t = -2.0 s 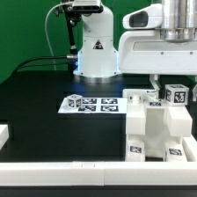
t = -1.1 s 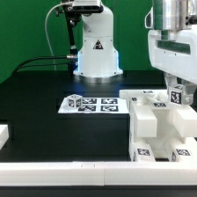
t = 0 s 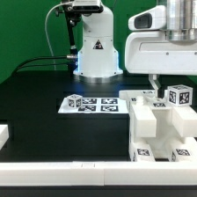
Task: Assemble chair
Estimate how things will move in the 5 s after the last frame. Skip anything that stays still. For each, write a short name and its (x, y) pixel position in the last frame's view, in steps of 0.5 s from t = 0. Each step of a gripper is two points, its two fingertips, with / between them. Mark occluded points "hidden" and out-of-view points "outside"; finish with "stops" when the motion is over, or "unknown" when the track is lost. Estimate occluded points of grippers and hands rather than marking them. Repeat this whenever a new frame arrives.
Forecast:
gripper: (165, 98)/outside (169, 99)/(194, 99) (175, 98)/(190, 100) (178, 98)/(188, 101) (178, 98)/(187, 101) (162, 97)/outside (163, 99)/(195, 99) (172, 99)/(187, 100) (174, 99)/(186, 101) (178, 98)/(184, 102) (180, 98)/(181, 103)

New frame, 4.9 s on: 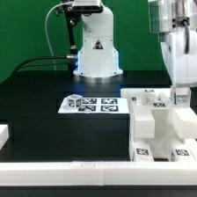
gripper: (179, 98)/(182, 102) (180, 98)/(181, 104) (171, 89)/(176, 97) (162, 84)/(168, 91) (135, 79)/(150, 83) (124, 80)/(148, 81) (118, 82)/(149, 81) (116, 83)/(147, 82) (116, 83)/(148, 82) (77, 75)/(109, 71) (60, 73)/(91, 68)

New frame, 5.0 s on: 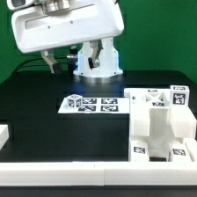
gripper: (60, 73)/(91, 68) (54, 89)/(81, 89) (56, 91)/(81, 91) (61, 94)/(85, 96) (60, 94)/(84, 96) (59, 95)/(84, 97) (54, 93)/(79, 94) (55, 94)/(80, 94) (56, 94)/(81, 95) (56, 94)/(80, 95) (58, 94)/(80, 95)

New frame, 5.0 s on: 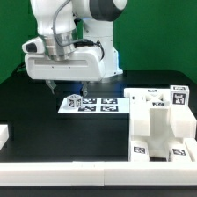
white tagged cube nut: (74, 102) (74, 102) (74, 102) (74, 101) (74, 101) (74, 101) (72, 102) (58, 107) (55, 108) (53, 114) (52, 115)
gripper: (58, 94)/(80, 95) (65, 95)/(87, 97) (62, 99)/(82, 102) (68, 100)/(77, 101) (69, 101)/(80, 100) (67, 100)/(79, 99) (65, 102)/(76, 100) (50, 107)/(62, 106) (49, 108)/(60, 107) (46, 114)/(57, 113) (45, 114)/(57, 114)

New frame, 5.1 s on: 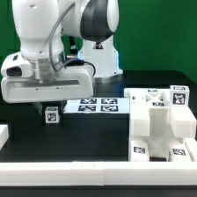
white tagged cube nut: (52, 115) (67, 95) (66, 86) (72, 76) (83, 67) (94, 63) (104, 58) (115, 65) (126, 72) (132, 78) (136, 84)
gripper: (45, 114)/(57, 114) (61, 93)/(74, 92) (58, 91)/(71, 89) (66, 71)/(81, 71) (72, 66)/(87, 65) (81, 64)/(96, 64) (95, 56)/(112, 56) (114, 63)/(131, 63) (122, 72)/(138, 72) (130, 81)/(146, 81) (127, 84)/(143, 84)

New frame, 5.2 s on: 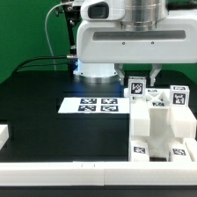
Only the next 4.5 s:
white tagged cube nut: (137, 87) (138, 88) (139, 89) (139, 90) stops
gripper: (129, 85)/(145, 85) (131, 85)/(147, 85) (132, 87)/(148, 87) (131, 89)/(147, 89) (129, 89)/(149, 89) (121, 89)/(158, 89) (119, 73)/(157, 72) (120, 76)/(159, 75) (119, 87)/(157, 86) (123, 88)/(152, 87)

